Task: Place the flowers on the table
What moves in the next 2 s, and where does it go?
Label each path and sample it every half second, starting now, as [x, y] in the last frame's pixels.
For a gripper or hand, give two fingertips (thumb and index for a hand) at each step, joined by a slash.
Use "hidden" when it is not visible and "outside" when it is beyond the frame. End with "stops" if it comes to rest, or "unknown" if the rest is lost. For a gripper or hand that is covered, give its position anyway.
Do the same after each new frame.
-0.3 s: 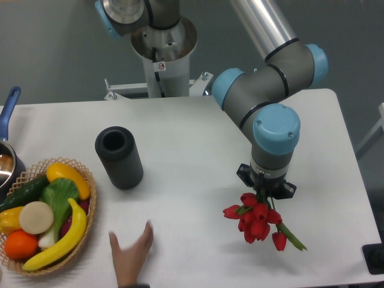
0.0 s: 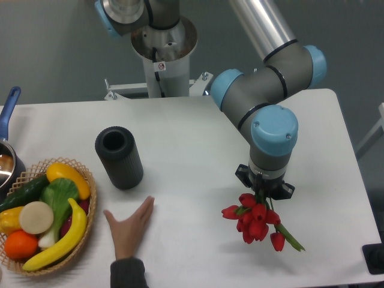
red tulip bouquet: [257, 217] [251, 223] [242, 227] [229, 226] [229, 226]
black cylindrical vase: [119, 158] [119, 158] [118, 160] [115, 178] [110, 214]
human hand: [106, 212]/[150, 197] [107, 195]/[146, 181] [107, 183]/[143, 169] [105, 199]/[140, 186] [100, 235]/[137, 220]
gripper: [263, 196]/[259, 194] [259, 201]/[254, 198] [256, 207]/[241, 200] [262, 211]/[231, 196] [274, 200]/[241, 187]

